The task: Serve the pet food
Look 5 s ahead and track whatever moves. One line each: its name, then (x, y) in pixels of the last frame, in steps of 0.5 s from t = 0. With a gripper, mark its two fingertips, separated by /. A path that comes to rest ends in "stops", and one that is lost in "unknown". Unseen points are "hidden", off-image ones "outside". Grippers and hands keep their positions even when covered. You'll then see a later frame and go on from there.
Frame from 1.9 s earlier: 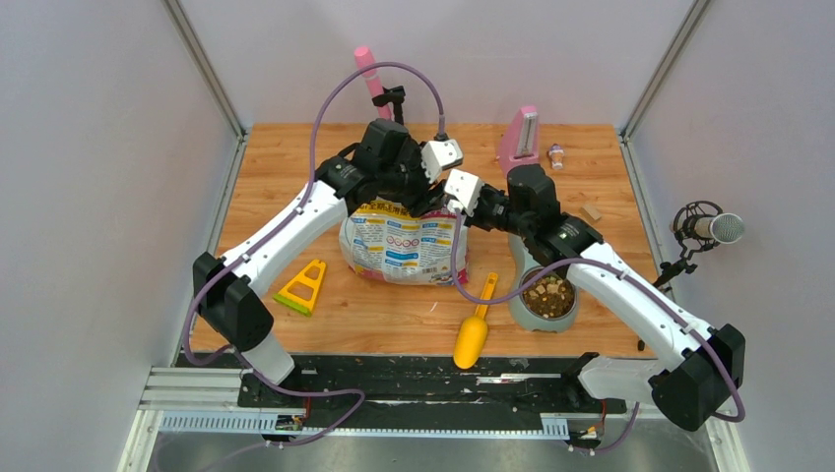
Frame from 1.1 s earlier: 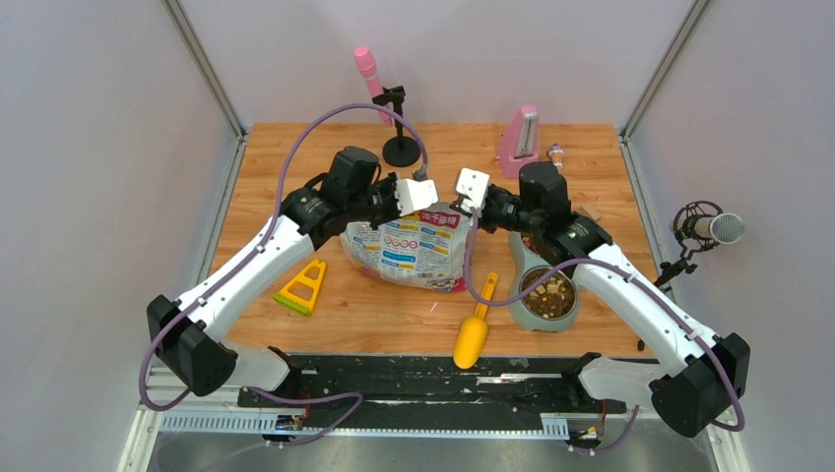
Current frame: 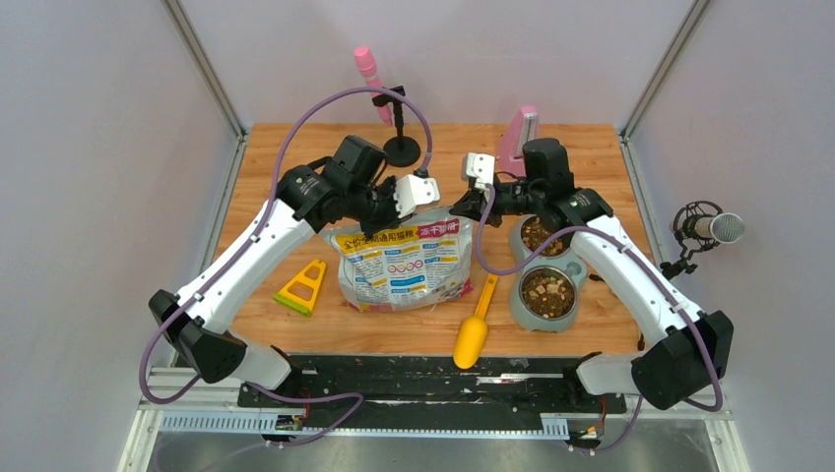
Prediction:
robot's left gripper: (396, 226)/(396, 226) (395, 226)/(395, 226) (394, 226)/(394, 226) (393, 227)/(393, 227) (393, 227)/(393, 227) (393, 229)/(393, 229) (387, 221)/(389, 232) (366, 232)/(367, 234) (368, 236)/(368, 236) stops
robot's right gripper: (452, 210)/(453, 207) (439, 219)/(438, 202) (430, 217)/(430, 210) (427, 215)/(427, 213) (424, 234)/(420, 203) (416, 226)/(413, 214) (414, 222)/(414, 220) (416, 221)/(416, 219) (411, 232)/(408, 221) (400, 227)/(399, 225) (397, 229)/(397, 227)

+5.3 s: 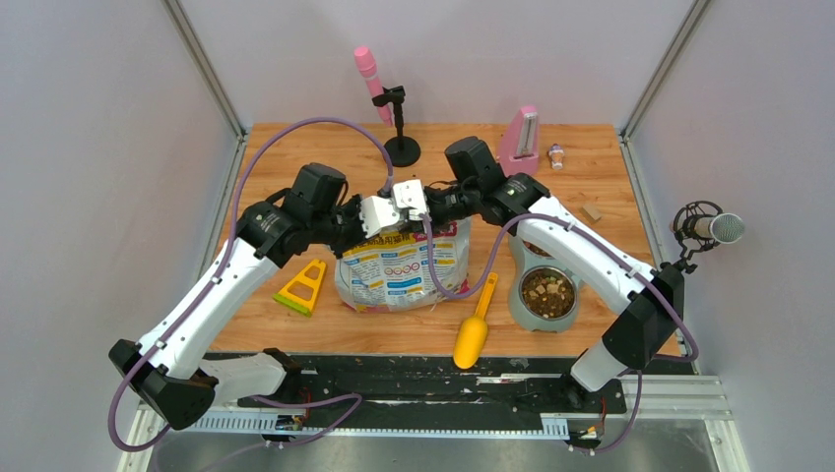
robot's left gripper: (369, 238)/(369, 238) (370, 236)/(370, 236) (382, 222)/(387, 242) (392, 229)/(397, 247) (402, 210)/(405, 216) (402, 211)/(405, 226) (400, 223)/(400, 223) (393, 223)/(394, 231) (385, 220)/(388, 237) (365, 220)/(369, 236) (350, 221)/(353, 234)
robot's right gripper: (400, 232)/(398, 220) (409, 224)/(409, 222) stops

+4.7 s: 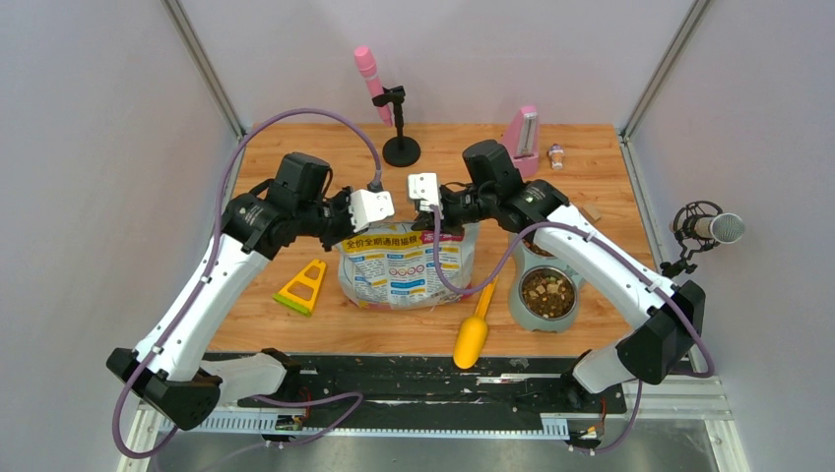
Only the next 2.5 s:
robot's left gripper: (359, 229)/(359, 229) (348, 230)/(348, 230) (340, 228)/(340, 228) (340, 182)/(358, 223) (312, 79)/(359, 94) (237, 165)/(277, 148)
robot's right gripper: (414, 226)/(413, 224) (414, 227)/(414, 225) (415, 227)/(415, 225) (413, 243)/(412, 198) (462, 161)/(499, 122) (561, 157)/(597, 170)

